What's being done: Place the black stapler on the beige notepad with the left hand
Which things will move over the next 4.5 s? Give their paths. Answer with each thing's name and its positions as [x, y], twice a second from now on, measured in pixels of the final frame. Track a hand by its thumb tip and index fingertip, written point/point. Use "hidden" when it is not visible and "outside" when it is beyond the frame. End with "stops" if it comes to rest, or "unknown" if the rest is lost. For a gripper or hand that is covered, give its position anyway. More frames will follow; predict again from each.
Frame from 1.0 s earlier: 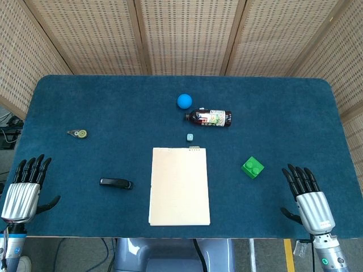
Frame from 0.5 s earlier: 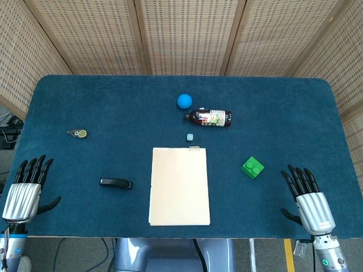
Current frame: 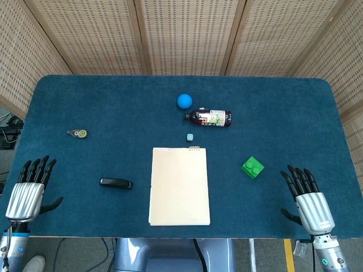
black stapler: [116, 183] [116, 183] [116, 183] [117, 182] [124, 178] [145, 173] [165, 179] [168, 184] stops
left robot hand: [63, 197]/[56, 160] [85, 189]/[86, 156] [110, 191]/[114, 163] [121, 191]/[126, 170] [130, 185]/[133, 172] [150, 182]/[157, 174] [171, 186]/[178, 179] [181, 187]/[181, 179] [170, 186]/[184, 159] [98, 186]/[102, 150]
right robot hand: [281, 209]/[281, 171] [282, 209]/[283, 171] [284, 207]/[286, 169] [286, 206]/[289, 167] [287, 206]/[292, 166] [289, 205]/[295, 165] [293, 202]/[301, 162] [292, 203]/[299, 163] [290, 205]/[296, 164] [286, 206]/[290, 167]

